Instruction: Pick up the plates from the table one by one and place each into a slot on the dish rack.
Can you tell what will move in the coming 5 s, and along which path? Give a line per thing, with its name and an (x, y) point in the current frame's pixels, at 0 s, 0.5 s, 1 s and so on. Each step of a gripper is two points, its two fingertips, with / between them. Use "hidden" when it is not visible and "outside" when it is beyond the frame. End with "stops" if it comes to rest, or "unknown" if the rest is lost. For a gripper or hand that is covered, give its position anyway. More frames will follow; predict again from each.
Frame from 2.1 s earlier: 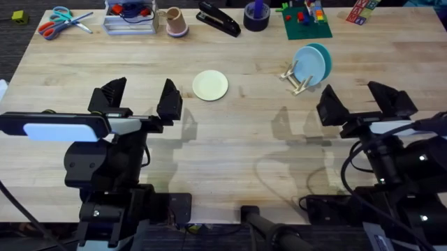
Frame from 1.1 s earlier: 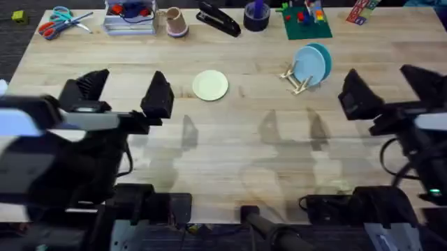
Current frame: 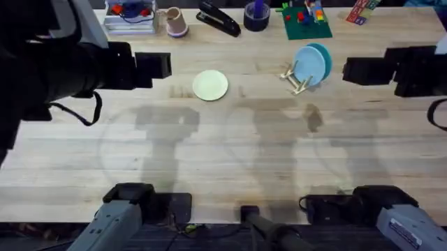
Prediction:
robot's left gripper: (112, 60)/(156, 61) (164, 54)/(164, 54) (190, 63)/(190, 63) (197, 71)/(197, 71) (200, 79)/(200, 79) (202, 84)/(202, 84) stops
robot's right gripper: (350, 68)/(395, 67) (350, 68)/(395, 67) (350, 68)/(395, 67) (350, 68)/(395, 67) (350, 68)/(395, 67) (350, 68)/(395, 67) (348, 66)/(394, 63) (283, 60)/(320, 53) (237, 55)/(269, 53) (221, 71)/(248, 72) (210, 73)/(235, 78)

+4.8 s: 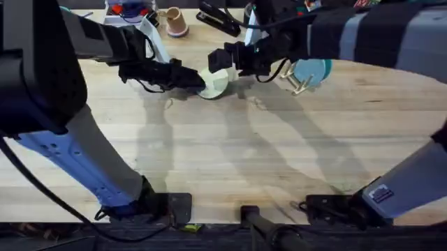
pale yellow plate: (212, 82) (212, 81) (211, 80) (218, 77) (255, 63) (292, 49) (323, 37) (326, 37) (353, 29) (345, 34) (338, 40)
robot's left gripper: (203, 83)/(203, 83) (203, 83)/(203, 83) (203, 83)/(203, 83) (200, 82)/(200, 82) (186, 61)/(186, 61) (184, 65)/(184, 65) (181, 49)/(181, 49) (160, 41)/(199, 58) stops
robot's right gripper: (214, 70)/(240, 73) (209, 76)/(229, 80) (220, 77)/(220, 77) (223, 74)/(223, 74) (255, 56)/(255, 56) (301, 39)/(301, 39) (335, 26)/(335, 26) (338, 25)/(338, 25) (366, 16)/(366, 16) (368, 19)/(368, 19) (350, 28)/(350, 28)

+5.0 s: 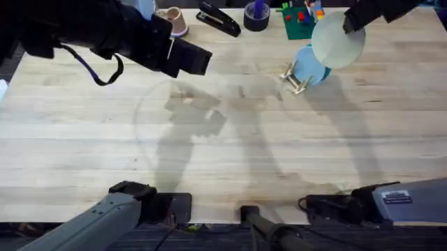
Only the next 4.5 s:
pale yellow plate: (338, 40) (332, 47) (323, 49) (316, 49) (314, 54) (310, 61) (305, 66) (305, 67) stops
robot's right gripper: (350, 28)/(350, 28) (342, 35)/(342, 35) (332, 37)/(332, 37) (324, 38)/(324, 38) (322, 43)/(322, 43) (317, 50)/(317, 50) (311, 56)/(311, 56) (310, 57)/(311, 56) (308, 58)/(313, 55) (309, 45)/(319, 38)

